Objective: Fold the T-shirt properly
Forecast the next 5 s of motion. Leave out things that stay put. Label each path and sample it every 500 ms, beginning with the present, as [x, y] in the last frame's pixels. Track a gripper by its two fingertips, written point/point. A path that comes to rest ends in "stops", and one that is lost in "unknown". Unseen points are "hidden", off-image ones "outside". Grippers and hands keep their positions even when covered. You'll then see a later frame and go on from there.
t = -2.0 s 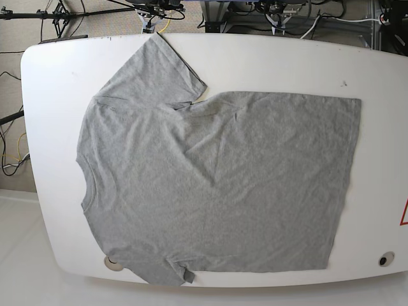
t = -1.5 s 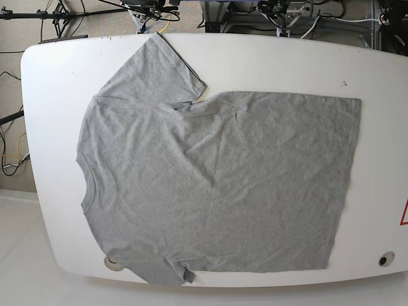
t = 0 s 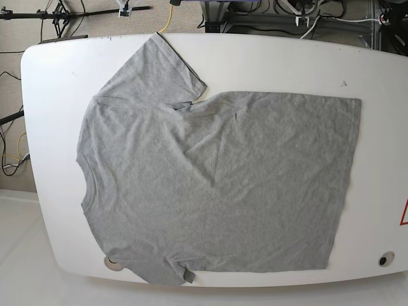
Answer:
robot's left gripper: [297, 10]/[297, 10] [301, 11]/[301, 11] [306, 11]/[306, 11] [316, 11]/[316, 11] [324, 14]/[324, 14] [342, 27]/[342, 27] [352, 42]/[352, 42] [376, 64]/[376, 64] [383, 82]/[373, 82] [376, 83]/[361, 83] [380, 86]/[365, 86]
robot's right gripper: outside outside outside outside outside [116, 10]/[116, 10] [117, 29]/[117, 29] [109, 50]/[109, 50] [119, 61]/[119, 61] [118, 62]/[108, 61] [124, 68]/[108, 68]

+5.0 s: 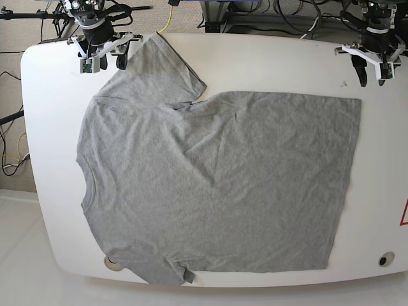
robot's left gripper: [380, 86]/[365, 86] [373, 91]/[358, 90] [373, 91]/[359, 90] [375, 90]/[360, 89] [374, 90]/[360, 89] [374, 89]/[360, 88] [374, 88]/[360, 88] [373, 86]/[359, 86] [374, 88]/[360, 87] [373, 90]/[359, 89] [371, 89]/[357, 88]
robot's right gripper: [124, 68]/[108, 68] [138, 65]/[123, 65] [140, 65]/[124, 65] [141, 61]/[125, 61] [153, 56]/[138, 57] [147, 62]/[131, 62] [141, 68]/[141, 68] [143, 70]/[143, 70] [143, 73]/[143, 73] [143, 74]/[142, 74] [140, 75]/[137, 75]

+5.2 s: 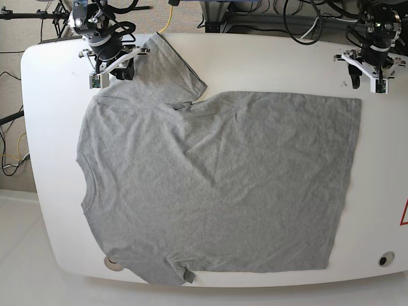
robot's left gripper: [372, 89]/[358, 88] [376, 92]/[361, 91] [375, 91]/[360, 90] [386, 87]/[371, 88] [387, 87]/[372, 88] [385, 86]/[370, 86] [385, 87]/[370, 87] [385, 89]/[370, 90] [385, 90]/[370, 91] [383, 93]/[368, 94] [386, 98]/[371, 100]
robot's right gripper: [133, 78]/[128, 78] [140, 77]/[126, 76] [151, 83]/[136, 81] [143, 83]/[127, 79] [141, 79]/[126, 73] [155, 74]/[140, 70] [156, 75]/[143, 72] [149, 74]/[144, 72] [151, 78]/[148, 77] [153, 79]/[151, 79] [153, 79]/[153, 79]

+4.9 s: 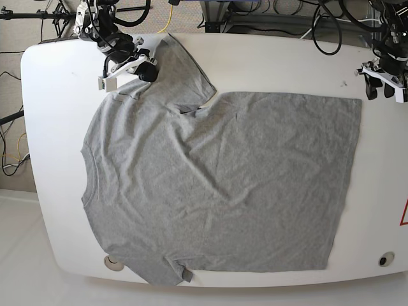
grey T-shirt: [212, 175] [212, 175] [212, 175] [212, 175] [212, 175] [212, 175] [211, 175] [211, 175] [211, 174] [213, 170] [215, 163]
robot's left gripper: [387, 98]/[373, 100] [388, 104]/[372, 106] [382, 106]/[365, 108] [379, 105]/[363, 109] [376, 106]/[360, 108] [372, 110]/[356, 113] [355, 116]/[339, 117] [343, 114]/[336, 113] [342, 113]/[341, 113] [341, 104]/[340, 104] [343, 86]/[342, 86]
robot's right gripper: [153, 79]/[153, 79] [153, 79]/[153, 79] [153, 79]/[153, 79] [154, 80]/[153, 80] [154, 81]/[154, 80] [154, 80]/[154, 80] [155, 81]/[154, 80] [155, 81]/[155, 81] [155, 82]/[155, 82] [151, 80]/[150, 79] [144, 70]/[143, 70]

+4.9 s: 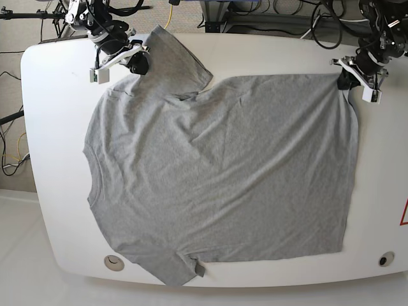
grey T-shirt: [215, 164] [215, 161] [215, 158] [215, 157] [217, 166] [217, 173] [218, 181] [219, 187] [219, 190] [220, 192] [220, 193]
robot's left gripper: [343, 89]/[342, 88] [347, 80]/[346, 80] [347, 86]/[347, 86] [347, 87]/[346, 87] [355, 111]/[354, 111] [359, 119]/[359, 119] [363, 137]/[362, 137] [361, 151]/[361, 151] [359, 157]/[358, 157] [355, 168]/[354, 168] [357, 172]/[356, 172]
robot's right gripper: [145, 72]/[144, 72] [136, 61]/[136, 61] [127, 66]/[126, 66] [120, 71]/[119, 71] [120, 98]/[119, 98] [121, 113]/[121, 113] [119, 135]/[118, 135] [114, 146]/[114, 146] [113, 162]/[113, 162] [114, 174]/[113, 174] [116, 179]/[116, 179]

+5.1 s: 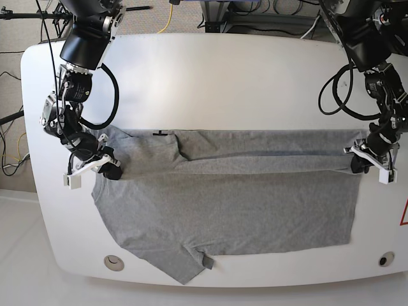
robot's left gripper: [358, 172]/[357, 173] [367, 175]/[350, 177] [376, 175]/[353, 177] [374, 152]/[347, 143] [365, 143]/[349, 138] [376, 144]/[355, 139] [372, 141]/[348, 136] [372, 133]/[351, 130] [374, 137]/[353, 135] [373, 135]/[353, 133] [368, 137]/[355, 136]
robot's right gripper: [117, 178]/[117, 178] [122, 177]/[109, 173] [115, 180]/[96, 176] [111, 149]/[90, 148] [102, 131]/[80, 133] [102, 129]/[80, 130] [109, 132]/[90, 132] [109, 135]/[91, 134] [108, 135]/[90, 135] [102, 135]/[101, 135] [102, 135]/[101, 135]

